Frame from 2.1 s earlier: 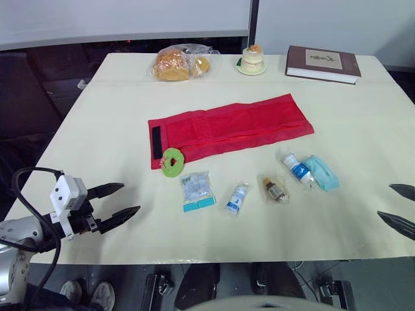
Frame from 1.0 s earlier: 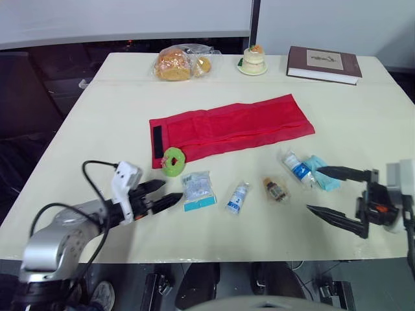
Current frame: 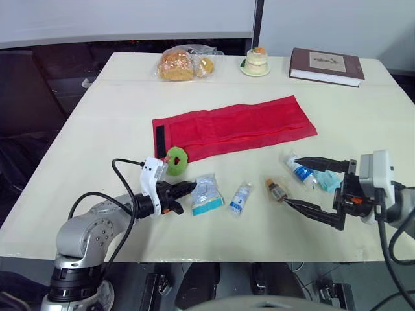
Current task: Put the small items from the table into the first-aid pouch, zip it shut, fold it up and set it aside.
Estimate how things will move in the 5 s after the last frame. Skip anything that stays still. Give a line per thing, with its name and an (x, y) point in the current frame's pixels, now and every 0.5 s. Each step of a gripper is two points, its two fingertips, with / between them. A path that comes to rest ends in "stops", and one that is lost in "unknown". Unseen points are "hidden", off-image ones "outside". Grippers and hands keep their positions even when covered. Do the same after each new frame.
red first-aid pouch: (233, 131) (231, 130) (232, 130) (230, 130) (228, 130) (228, 129) (230, 129) (244, 129) (257, 128) (269, 128) (269, 129)
green donut toy: (176, 161) (174, 161) hidden hidden (170, 163) (171, 162) (175, 160) (194, 163) (214, 167) (229, 170) (224, 173)
clear packet with blue strip: (205, 194) (224, 157) (241, 143) (243, 139) (247, 136) (254, 140) (255, 140) (253, 144) (251, 148) (246, 155) (232, 166)
left gripper: (196, 183)/(197, 185) (211, 146)/(212, 148) (228, 132)/(230, 134) (226, 132)/(229, 134) (207, 133)/(215, 140) (161, 130)/(178, 150) (172, 138)/(188, 148) (194, 140)/(205, 147) (216, 141)/(221, 146) (234, 143)/(235, 145) (234, 144)/(234, 147)
right gripper: (283, 199)/(294, 161) (250, 159)/(270, 143) (236, 146)/(248, 142) (239, 147)/(241, 145) (243, 144)/(245, 142) (250, 147)/(252, 145) (250, 147)/(252, 145) (248, 151)/(250, 149) (247, 154)/(249, 153) (243, 160)/(244, 158) (229, 169)/(230, 167)

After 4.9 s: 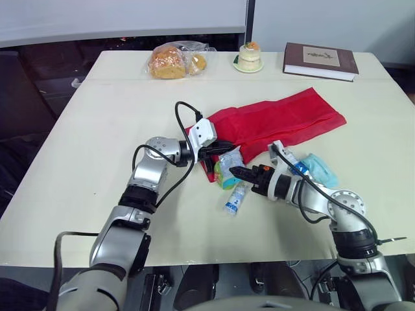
red first-aid pouch: (269, 129) (267, 127) (267, 124) (267, 123) (268, 127) (269, 130) (270, 132) (267, 130) (261, 127) (257, 130) (246, 133)
green donut toy: (225, 174) (221, 169) (219, 163) (220, 162) (220, 168) (221, 173) (221, 175) (221, 175) (222, 176) (218, 180) (185, 175)
clear packet with blue strip: (232, 167) (229, 161) (228, 148) (230, 137) (229, 140) (227, 142) (227, 143) (224, 140) (219, 136) (213, 142) (194, 140)
left gripper: (234, 144)/(235, 146) (231, 145)/(232, 148) (231, 143)/(232, 145) (232, 138)/(232, 141) (233, 141)/(233, 144) (234, 144)/(234, 146) (234, 144)/(235, 147) (234, 144)/(235, 146) (233, 144)/(234, 146) (225, 147)/(225, 150) (199, 146)/(200, 149)
right gripper: (229, 170)/(230, 168) (226, 163)/(228, 161) (228, 151)/(230, 149) (231, 143)/(233, 141) (232, 149)/(234, 147) (234, 154)/(236, 152) (234, 156)/(236, 155) (230, 153)/(232, 151) (226, 147)/(228, 145) (239, 150)/(241, 147) (271, 154)/(279, 145)

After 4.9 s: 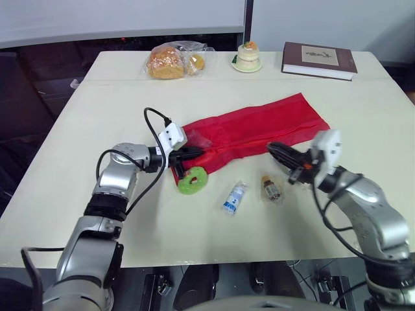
red first-aid pouch: (248, 133) (238, 132) (239, 132) (239, 132) (240, 133) (245, 138) stops
green donut toy: (193, 180) (165, 163) (169, 161) (168, 161) (169, 162) (174, 167) stops
clear packet with blue strip: (199, 144) (182, 129) hidden (183, 128) (184, 129) (188, 132) stops
left gripper: (204, 150)/(205, 152) (185, 136)/(186, 139) (213, 118)/(222, 143) (218, 119)/(229, 140) (230, 133)/(232, 139) (238, 141)/(239, 143) (241, 141)/(242, 144) stops
right gripper: (267, 146)/(269, 143) (284, 174)/(307, 151) (285, 172)/(309, 148) (289, 170)/(315, 148) (295, 176)/(319, 154) (312, 190)/(336, 168) (303, 190)/(325, 170) (332, 197)/(347, 169) (344, 199)/(353, 170) (324, 192)/(332, 171) (303, 185)/(311, 172)

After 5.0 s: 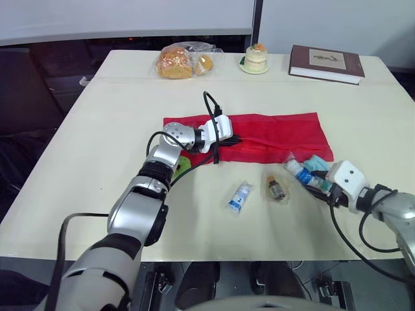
red first-aid pouch: (248, 139) (250, 139) (252, 139) (254, 141) (256, 143) stops
green donut toy: (177, 168) (182, 169) (186, 170) (190, 173) (191, 178) stops
large blue-labelled bandage roll: (301, 172) (284, 168) (268, 164) (254, 157) (246, 147) (246, 145) (245, 144) (246, 144) (246, 143) (244, 140) (243, 137)
left gripper: (242, 139)/(243, 141) (245, 138)/(246, 140) (249, 137)/(249, 139) (251, 138)/(252, 140) (252, 141)/(253, 143) (253, 141)/(254, 144) (253, 142)/(254, 144) (254, 144)/(255, 146) stops
right gripper: (303, 185)/(311, 172) (288, 178)/(293, 168) (272, 171)/(275, 165) (257, 160)/(259, 157) (246, 148)/(247, 146) (244, 151)/(246, 147) (243, 154)/(245, 149) (248, 157)/(251, 153) (254, 159)/(256, 157) stops

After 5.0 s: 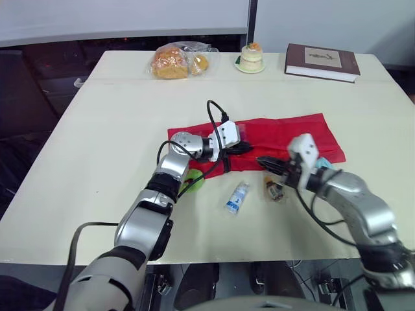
red first-aid pouch: (256, 145) (250, 144) (245, 144) (245, 144) (244, 144) (245, 144) (246, 143) (250, 144) stops
green donut toy: (191, 180) (184, 179) (176, 177) (176, 177) (175, 176) (176, 176) (176, 176) (182, 176) (185, 178) stops
large blue-labelled bandage roll: (243, 137) (236, 137) (231, 135) (231, 135) (230, 135) (231, 134) (232, 134) (236, 135) stops
small blue-labelled bandage roll: (237, 198) (237, 198) (237, 198) (237, 198) (237, 198) (249, 186) (261, 174) (262, 158) (254, 144) stops
left gripper: (253, 146)/(254, 148) (244, 145)/(245, 148) (238, 144)/(239, 147) (238, 144)/(238, 147) (237, 144)/(238, 147) (239, 144)/(239, 147) (240, 144)/(240, 147) (246, 147)/(246, 149) stops
right gripper: (256, 160)/(257, 157) (323, 176)/(335, 143) (350, 193)/(353, 150) (297, 201)/(295, 164) (244, 209)/(237, 178) (254, 193)/(250, 173) (263, 177)/(263, 169) (265, 162)/(268, 157) (254, 151)/(257, 147) (254, 152)/(256, 150) (266, 165)/(268, 162)

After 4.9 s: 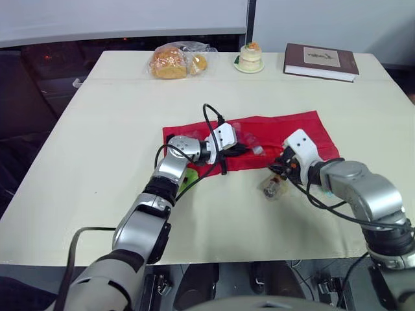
wrapped brown bottle: (273, 186) (272, 185) (272, 186) (274, 186) (275, 186) (276, 186) (277, 186) (278, 187) (276, 181) (272, 170) (267, 161)
right gripper: (268, 167)/(270, 165) (259, 155)/(261, 153) (251, 150)/(253, 148) (270, 157)/(272, 154) (300, 175)/(305, 159) (331, 195)/(340, 163) (303, 200)/(301, 167) (285, 199)/(275, 174) (280, 191)/(272, 174) (272, 180)/(270, 169) (263, 170)/(267, 165)

